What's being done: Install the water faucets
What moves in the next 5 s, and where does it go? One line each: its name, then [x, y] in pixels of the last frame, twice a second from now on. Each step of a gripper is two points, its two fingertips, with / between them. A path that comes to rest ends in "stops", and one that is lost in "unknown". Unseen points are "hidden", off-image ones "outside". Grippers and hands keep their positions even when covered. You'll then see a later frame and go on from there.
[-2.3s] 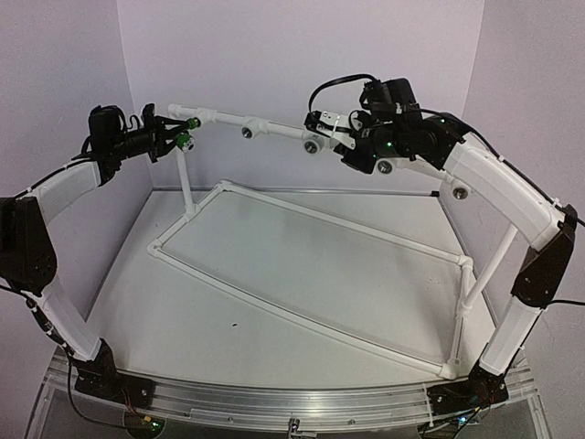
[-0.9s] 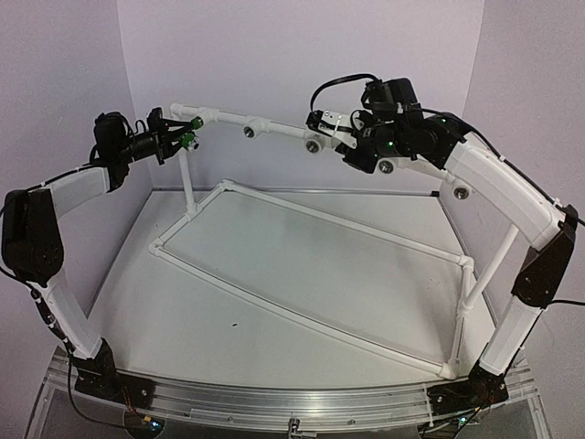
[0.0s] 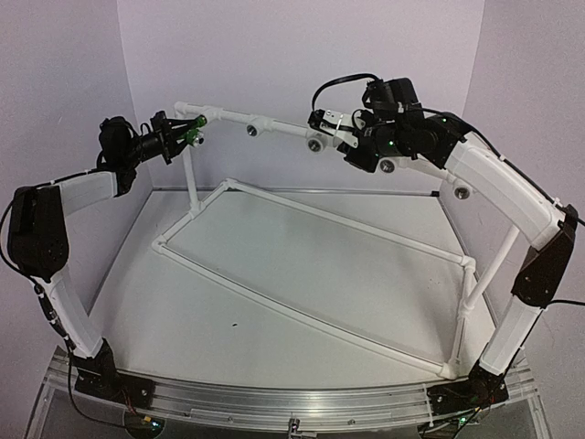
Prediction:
green water faucet: [192, 133] [193, 133] [194, 134] [194, 134] [194, 134] [192, 133] [192, 132] [192, 132] [188, 133] [180, 135] [178, 136]
left gripper: [197, 120]/[196, 129] [197, 122]/[196, 129] [200, 123]/[197, 129] [203, 126]/[196, 128] [203, 129]/[195, 126] [202, 131]/[194, 125] [202, 132]/[195, 123] [203, 136]/[196, 116] [203, 146]/[194, 112] [201, 154]/[193, 114] [189, 82]/[173, 83]

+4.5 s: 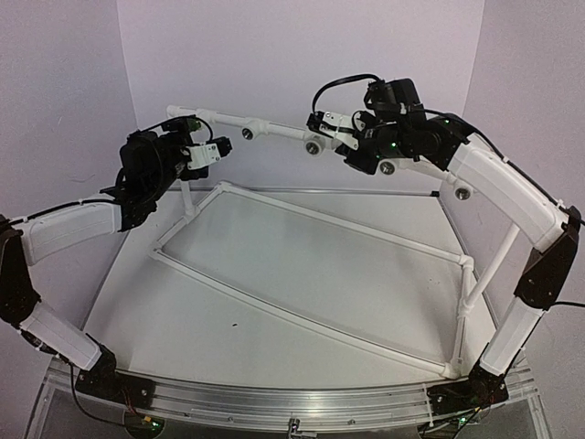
left gripper: [202, 159]/[195, 116] [190, 87]/[175, 85] [172, 110]/[157, 141] [155, 119]/[165, 156] [163, 123]/[176, 153] [172, 125]/[182, 147] [175, 126]/[182, 141] [178, 123]/[179, 140] [180, 123]/[175, 138] [186, 125]/[173, 132] [186, 133]/[172, 127]

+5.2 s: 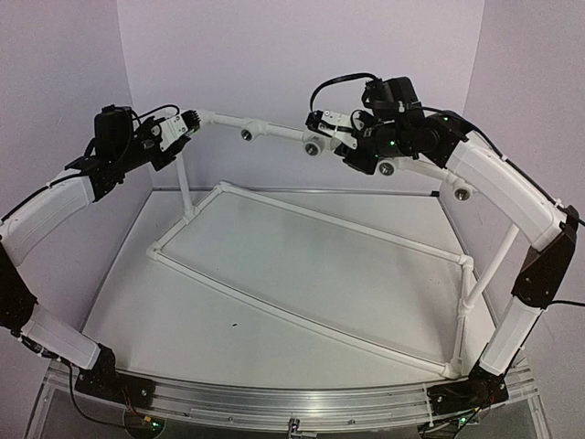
left gripper: [186, 137]/[172, 125] [181, 148]/[169, 123] [171, 156]/[157, 117] [156, 124]/[131, 110] [145, 107]/[134, 145] [143, 109]/[153, 145] [166, 116]/[179, 148] [184, 123]/[192, 146] [185, 128]/[186, 141] [184, 129]/[181, 143] [183, 134]/[175, 139]

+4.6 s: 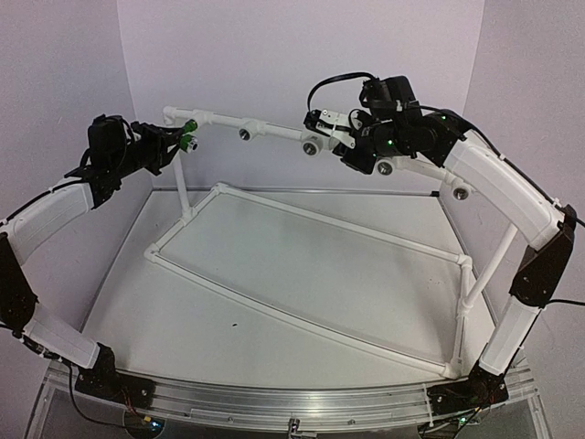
green water faucet: [185, 137] [180, 139] [176, 140] [174, 140] [174, 140] [174, 140] [174, 140] [173, 139] [172, 137] [174, 135] [175, 132]
left gripper: [184, 129]/[180, 144] [182, 136]/[174, 138] [181, 143]/[168, 133] [175, 156]/[158, 121] [150, 142]/[124, 117] [148, 121]/[131, 141] [155, 123]/[152, 157] [161, 123]/[172, 156] [167, 124]/[175, 149] [175, 127]/[176, 143] [180, 129]/[170, 143]

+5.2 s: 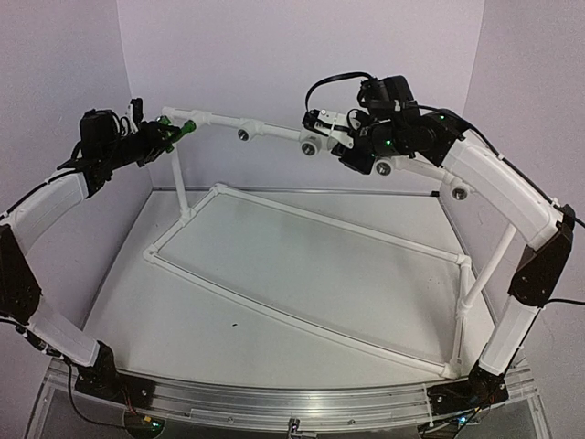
left gripper: [181, 130]/[168, 143] [178, 143]/[160, 132] [176, 156]/[153, 121] [154, 127]/[130, 122] [156, 124]/[141, 154] [147, 120]/[157, 158] [149, 115]/[169, 153] [164, 116]/[175, 147] [172, 123]/[176, 145] [175, 129]/[173, 142] [178, 135]/[170, 137]

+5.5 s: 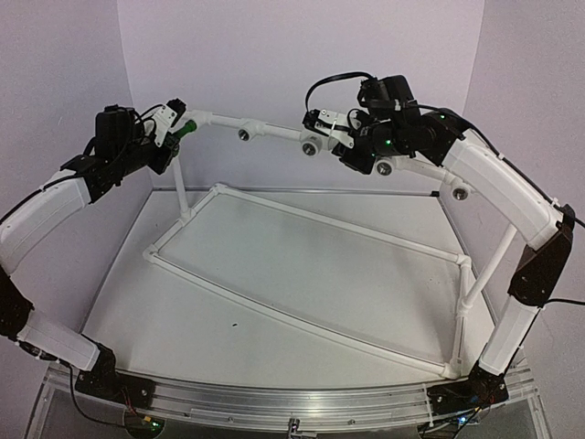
left gripper: [180, 141]/[166, 132] [179, 150]/[163, 121] [176, 158]/[157, 109] [155, 117]/[136, 102] [149, 115]/[143, 143] [150, 117]/[157, 153] [165, 123]/[172, 154] [173, 126]/[172, 148] [178, 127]/[169, 141] [179, 133]/[167, 137] [175, 146]/[168, 132]

